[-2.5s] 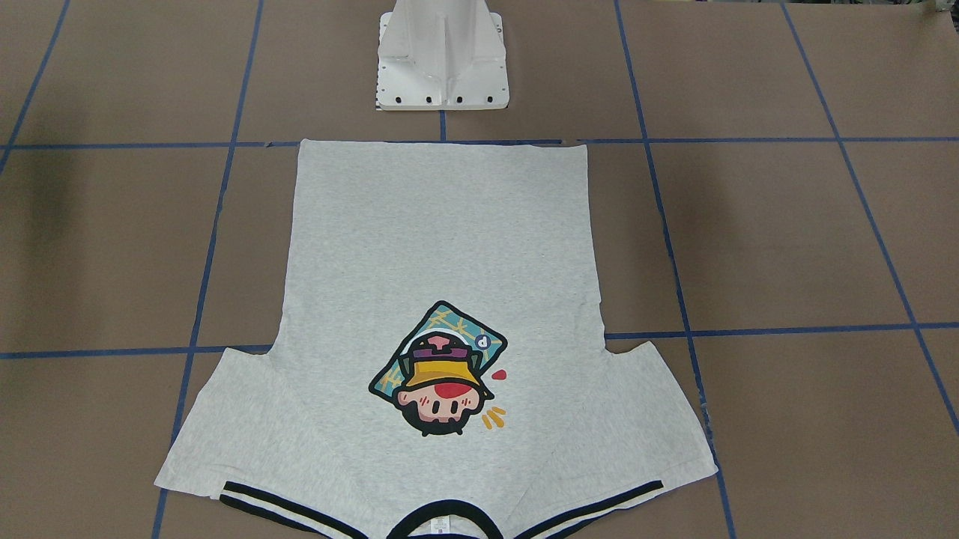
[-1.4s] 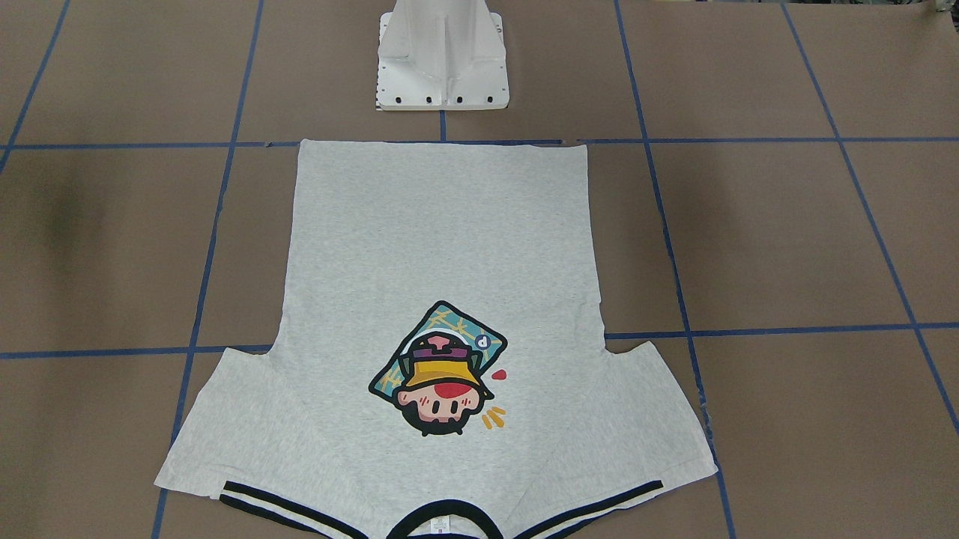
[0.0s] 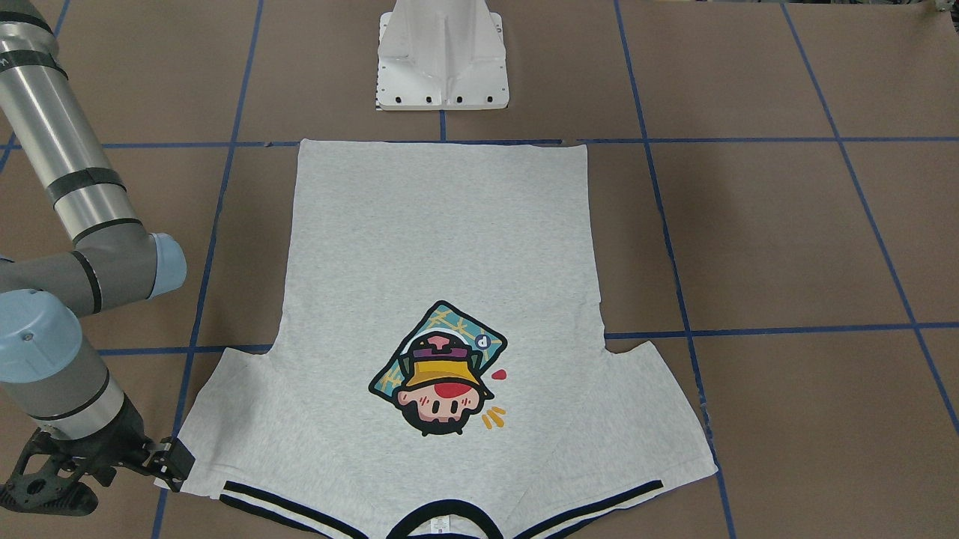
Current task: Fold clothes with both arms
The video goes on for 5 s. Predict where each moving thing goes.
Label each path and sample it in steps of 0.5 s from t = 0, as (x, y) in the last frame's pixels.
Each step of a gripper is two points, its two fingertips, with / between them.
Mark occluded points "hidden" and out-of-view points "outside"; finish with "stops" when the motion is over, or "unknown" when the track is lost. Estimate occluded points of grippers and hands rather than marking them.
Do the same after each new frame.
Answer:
robot's left gripper: outside outside outside outside outside outside outside outside outside outside outside/(919, 272)
robot's right gripper: (177, 484)/(113, 480) (180, 483)/(131, 478) (180, 478)/(138, 474) (176, 478)/(147, 475) (167, 481)/(167, 481) (205, 468)/(205, 468) (299, 441)/(299, 441) (300, 477)/(300, 477) (295, 499)/(295, 499) (321, 500)/(289, 495) (309, 478)/(241, 468)

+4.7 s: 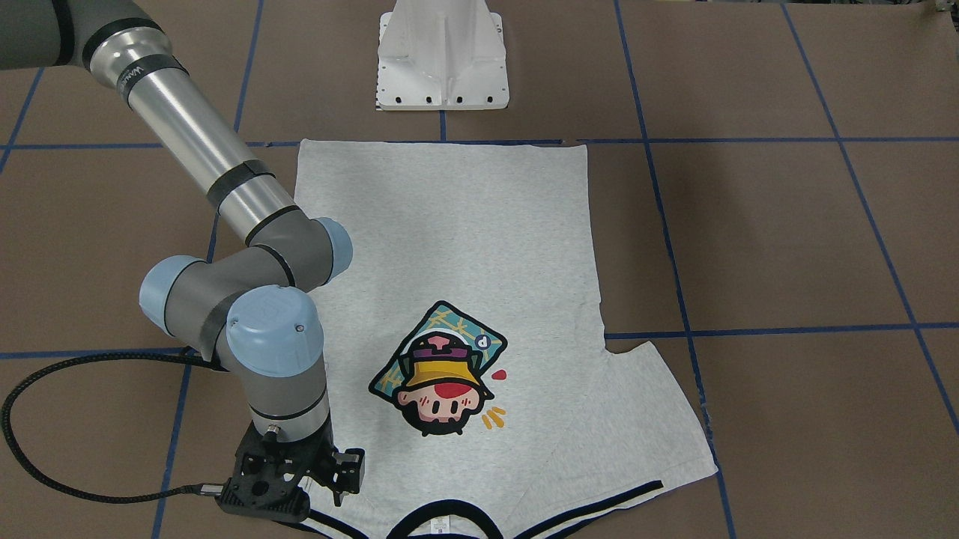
robot's left gripper: outside (940, 316)/(881, 303) (811, 369)/(761, 360) (764, 423)/(715, 418) (731, 450)/(686, 446) (717, 459)/(694, 458) (710, 463)/(699, 462) (681, 471)/(680, 471) (589, 459)/(588, 458) (563, 466)/(562, 466) (547, 472)/(545, 472)
robot's right gripper: (332, 499)/(286, 493) (263, 454)/(196, 444) (129, 350)/(74, 344) (82, 286)/(29, 286) (67, 287)/(12, 288) (64, 287)/(10, 288) (64, 288)/(10, 288) (64, 292)/(10, 291) (66, 297)/(12, 295) (65, 302)/(11, 300) (63, 305)/(9, 302)

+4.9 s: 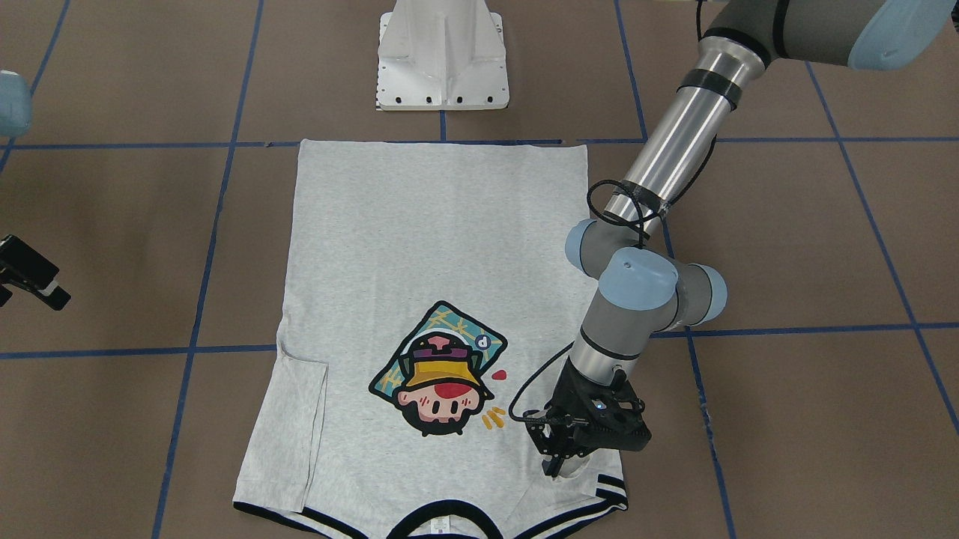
robot's left gripper: (548, 473)/(547, 472) (533, 463)/(498, 458) (533, 375)/(493, 365) (597, 264)/(551, 246) (597, 201)/(557, 190) (591, 188)/(553, 180) (591, 186)/(553, 178) (593, 182)/(555, 173) (595, 180)/(557, 171) (599, 180)/(561, 171) (620, 164)/(586, 163)
robot's right gripper: (63, 304)/(9, 302) (95, 308)/(42, 304) (215, 267)/(167, 254) (318, 183)/(275, 167) (336, 140)/(302, 123) (327, 143)/(300, 126) (323, 148)/(300, 132) (319, 151)/(300, 138) (315, 154)/(300, 143) (309, 150)/(308, 149) (308, 143)/(307, 142)

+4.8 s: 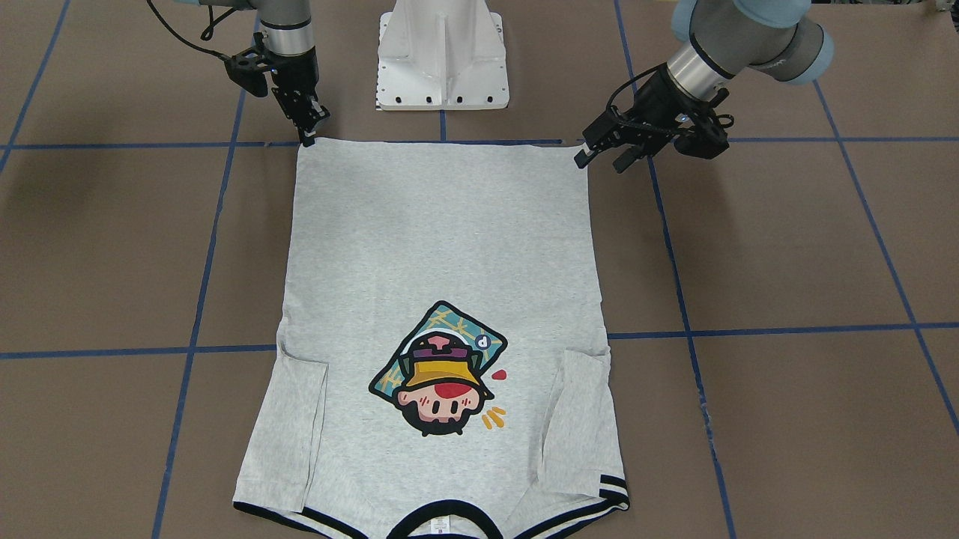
grey cartoon-print T-shirt: (437, 349) (437, 348) (436, 346) (436, 346) (436, 346) (436, 346) (436, 346) (436, 345) (436, 343) (441, 325) (447, 301)
robot's left gripper: (613, 172)/(577, 166) (618, 148)/(583, 154) (600, 131)/(567, 143) (592, 138)/(563, 150) (587, 142)/(563, 152) (583, 139)/(561, 148) (581, 140)/(563, 147) (578, 142)/(567, 147) (569, 133)/(568, 133) (556, 80)/(556, 81) (554, 60)/(554, 60)
robot's right gripper: (309, 146)/(308, 145) (302, 140)/(302, 140) (297, 139)/(296, 138) (297, 139)/(296, 138) (297, 139)/(296, 138) (297, 139)/(296, 138) (297, 139)/(296, 139) (297, 139)/(296, 139) (298, 138)/(297, 137) (301, 123)/(299, 123) (289, 101)/(288, 101)

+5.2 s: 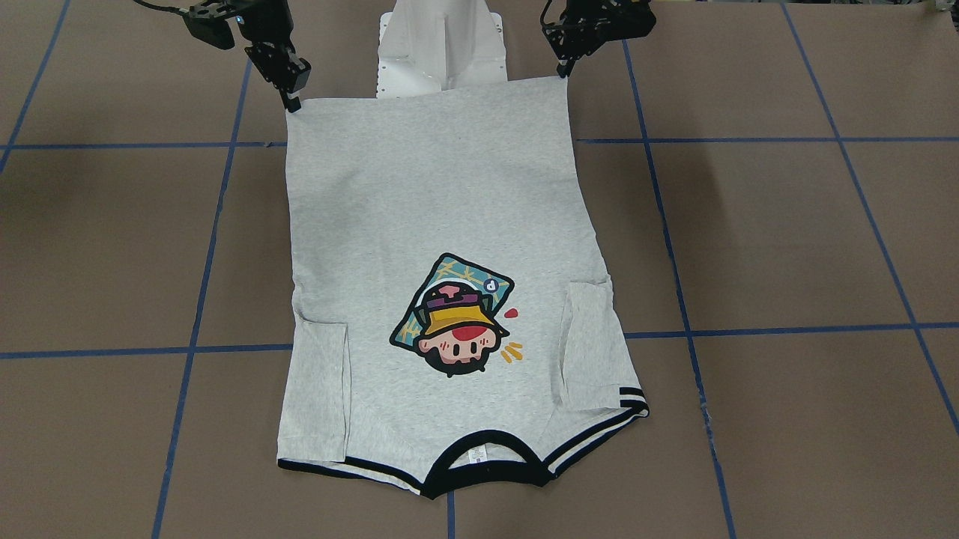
grey cartoon-print T-shirt: (450, 290) (454, 323) (455, 339) (456, 352) (457, 364) stops
robot's left gripper: (561, 78)/(561, 78) (573, 159)/(572, 159) (601, 261)/(600, 261) (631, 322)/(630, 322) (639, 363)/(638, 363) (654, 384)/(654, 384) (659, 390)/(654, 390) (675, 397)/(660, 398) (664, 374)/(649, 373) (673, 350)/(647, 346) (682, 353)/(654, 348)
robot's right gripper: (294, 112)/(293, 111) (292, 197)/(291, 197) (270, 303)/(269, 302) (271, 390)/(269, 389) (270, 431)/(268, 430) (266, 443)/(265, 442) (274, 449)/(260, 441) (289, 440)/(262, 423) (278, 368)/(247, 350) (291, 315)/(264, 294) (301, 294)/(275, 272)

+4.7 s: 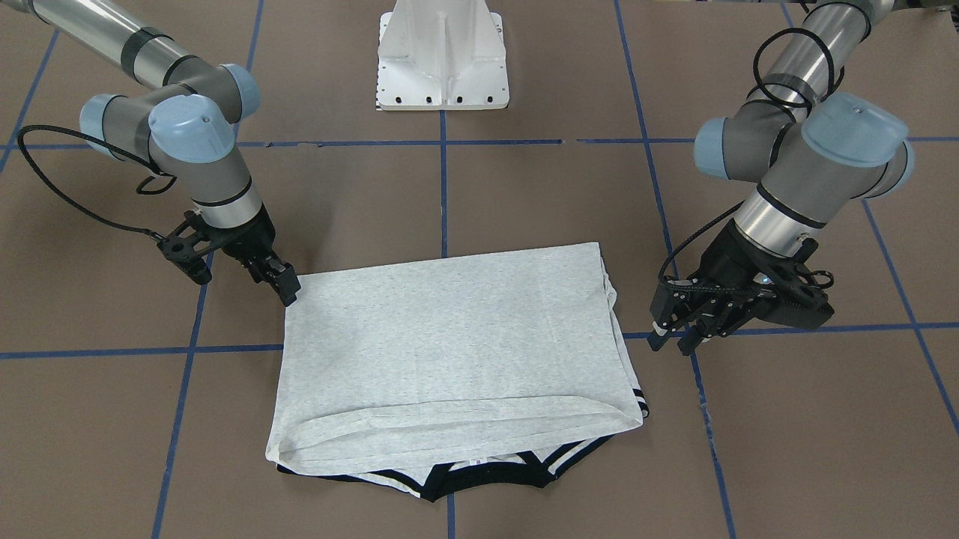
grey cartoon-print T-shirt: (456, 367) (456, 367) (456, 367) (456, 367) (431, 309) (405, 250) (385, 204) stops
robot's left gripper: (680, 352)/(651, 347) (684, 353)/(655, 349) (689, 354)/(660, 350) (691, 354)/(662, 350) (691, 328)/(663, 322) (662, 251)/(634, 244) (629, 198)/(604, 195) (579, 193)/(555, 198) (556, 191)/(531, 199) (558, 196)/(534, 205) (560, 201)/(541, 209)
robot's right gripper: (290, 304)/(263, 282) (304, 292)/(279, 271) (304, 288)/(287, 274) (299, 278)/(299, 277) (301, 191)/(300, 190) (327, 62)/(326, 62) (335, 45)/(317, 38) (301, 148)/(268, 126) (262, 229)/(230, 203) (260, 241)/(228, 214) (259, 242)/(227, 215)

